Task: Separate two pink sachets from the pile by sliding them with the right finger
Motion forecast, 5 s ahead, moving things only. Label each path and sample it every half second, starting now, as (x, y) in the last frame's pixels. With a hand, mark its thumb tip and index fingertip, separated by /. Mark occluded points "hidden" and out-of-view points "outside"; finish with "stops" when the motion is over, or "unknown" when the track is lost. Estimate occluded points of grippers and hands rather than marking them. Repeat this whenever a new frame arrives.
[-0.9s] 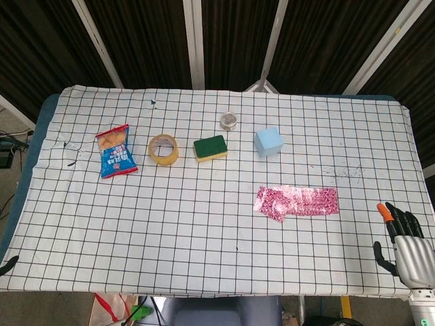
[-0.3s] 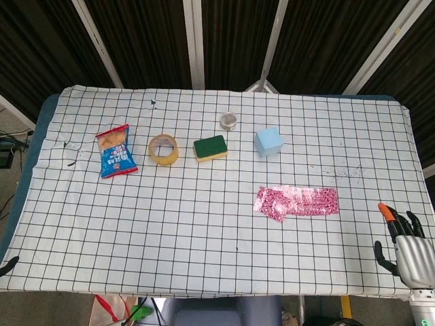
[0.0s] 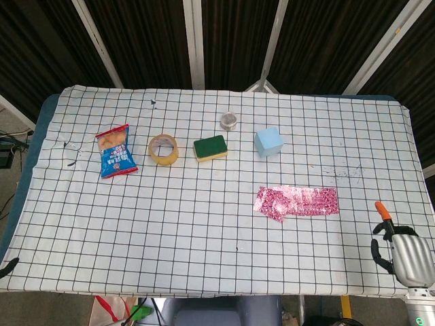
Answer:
pink patterned sachet: (265, 200) (265, 200) (265, 200) (265, 200) (265, 200) (265, 200) (265, 200) (263, 201) (253, 203) (242, 206) (239, 207)
left robot hand: (18, 259)/(0, 222) (19, 258)/(0, 221) (21, 256)/(0, 219) (22, 252)/(0, 216) stops
right robot hand: (374, 240)/(378, 203) (360, 236)/(357, 200) (339, 227)/(331, 194) (308, 219)/(295, 192) (286, 220)/(274, 195) (282, 222)/(270, 197) (279, 223)/(267, 199) (276, 225)/(264, 201) (266, 227)/(254, 204) (256, 228)/(244, 207) (269, 223)/(257, 198)

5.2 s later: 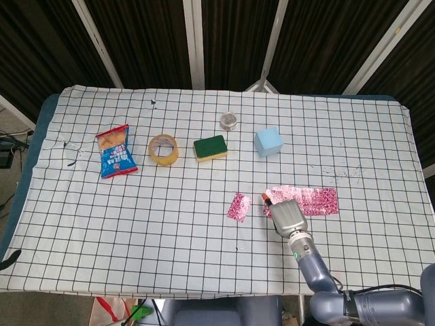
pink patterned sachet: (274, 203) (274, 203) (274, 204) (271, 209) (269, 216) (268, 217) (268, 217) (267, 219) (264, 226) (264, 238) (264, 241)
right robot hand: (275, 220)/(264, 194) (287, 222)/(276, 197) (289, 225)/(278, 201) (287, 230)/(276, 207) (286, 237)/(274, 213) (285, 242)/(272, 219) (283, 244)/(269, 221) (279, 242)/(266, 219) (277, 250)/(264, 227) (277, 260)/(262, 238) (279, 255)/(265, 231)

